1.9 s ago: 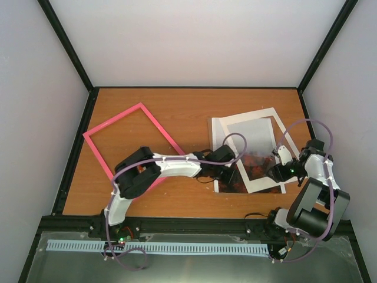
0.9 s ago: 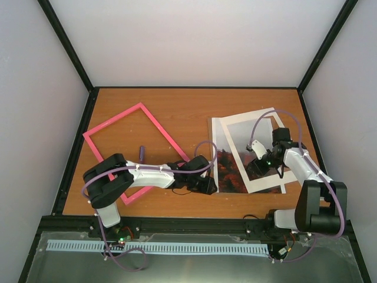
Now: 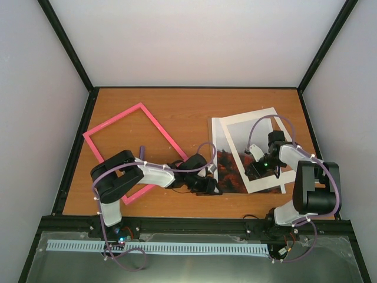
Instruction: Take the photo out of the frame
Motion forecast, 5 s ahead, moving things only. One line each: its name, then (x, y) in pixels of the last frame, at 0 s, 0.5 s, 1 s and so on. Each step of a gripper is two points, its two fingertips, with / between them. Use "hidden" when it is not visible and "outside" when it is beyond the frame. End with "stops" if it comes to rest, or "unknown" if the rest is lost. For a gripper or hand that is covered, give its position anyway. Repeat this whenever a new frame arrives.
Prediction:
robot's left gripper: (214, 194)/(222, 193) (215, 194)/(223, 193) (216, 193)/(222, 192) (216, 194)/(222, 193) (216, 196)/(222, 195) (220, 196)/(226, 195) (220, 201)/(227, 200) (218, 198)/(224, 196) (221, 190)/(227, 188) (219, 191)/(225, 189) (219, 188)/(227, 185)

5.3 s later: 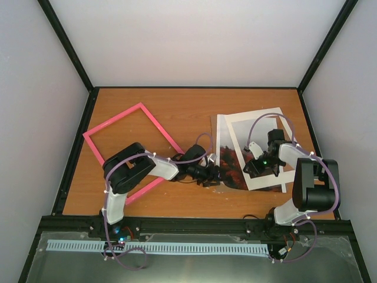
autumn forest photo: (249, 152) (252, 152) (251, 152) (250, 151) (250, 151) (247, 152) (244, 154) (242, 157) (224, 154) (196, 144) (206, 145)
robot's left gripper: (220, 183)/(227, 179) (216, 178)/(223, 174) (199, 174)/(206, 171) (187, 174)/(195, 169) (186, 175)/(195, 171) (200, 167)/(209, 162) (212, 166)/(219, 162) (221, 162)/(222, 161) (211, 162)/(211, 162) (180, 144)/(180, 144) (221, 102)/(221, 102)
robot's right gripper: (244, 172)/(251, 167) (242, 175)/(247, 169) (224, 187)/(225, 176) (217, 188)/(218, 179) (219, 174)/(219, 174) (217, 170)/(217, 170) (216, 179)/(216, 178) (216, 186)/(218, 174) (234, 156)/(241, 148) (245, 139)/(256, 133) (257, 113)/(269, 108)

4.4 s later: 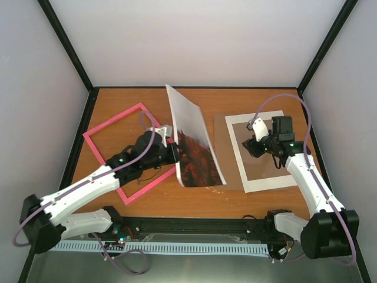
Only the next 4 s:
autumn forest photo: (194, 143) (204, 145) (214, 146) (222, 148) (228, 154) (230, 156) stops
robot's left gripper: (185, 149)/(185, 149) (208, 115)/(208, 115) (222, 111)/(222, 111) (204, 156)/(204, 156) (207, 163)/(207, 163) (207, 167)/(210, 166) (199, 163)/(207, 162) (181, 155)/(192, 154) (132, 119)/(154, 117)
robot's right gripper: (243, 144)/(253, 137) (253, 121)/(265, 116) (256, 121)/(269, 110) (244, 146)/(253, 140) (243, 147)/(252, 141) (243, 148)/(252, 141) (243, 148)/(252, 141) (243, 147)/(253, 141) (252, 123)/(273, 115)

